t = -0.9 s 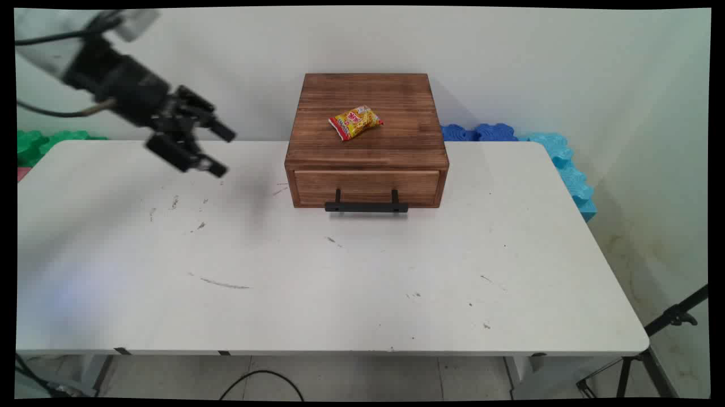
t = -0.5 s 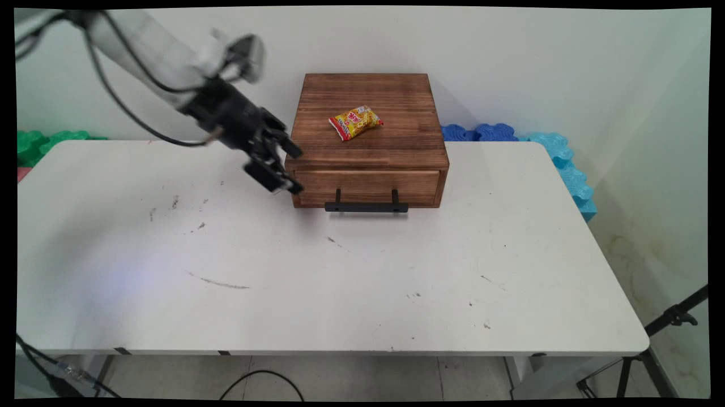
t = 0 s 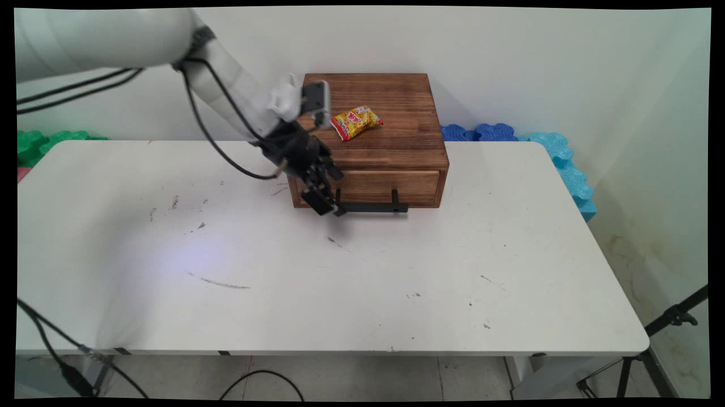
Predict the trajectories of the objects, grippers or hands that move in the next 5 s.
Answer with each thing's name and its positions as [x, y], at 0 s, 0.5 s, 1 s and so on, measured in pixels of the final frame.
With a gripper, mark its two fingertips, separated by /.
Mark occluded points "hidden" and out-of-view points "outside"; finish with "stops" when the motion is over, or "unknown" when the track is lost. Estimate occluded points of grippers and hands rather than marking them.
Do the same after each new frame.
wooden drawer with black handle: [367, 188] [367, 188] [367, 189] [367, 190] [367, 194] [368, 201] [369, 208] [369, 216] [371, 224] [372, 233] [373, 240]
blue packet: hidden hidden hidden hidden hidden [372, 166] [372, 176] [372, 186] [372, 198] [372, 211] [372, 219]
small orange item: hidden hidden hidden hidden hidden hidden hidden [358, 213] [358, 220] [358, 234] [358, 244]
black robot gripper: [341, 177]/[341, 213] [359, 194]/[360, 229] [369, 205]/[369, 242] [371, 210]/[372, 247] [374, 219]/[376, 258] [373, 232]/[374, 273] [371, 247]/[372, 290] [370, 262]/[370, 307] [368, 278]/[368, 327] [364, 296]/[364, 348] [360, 308]/[359, 363]

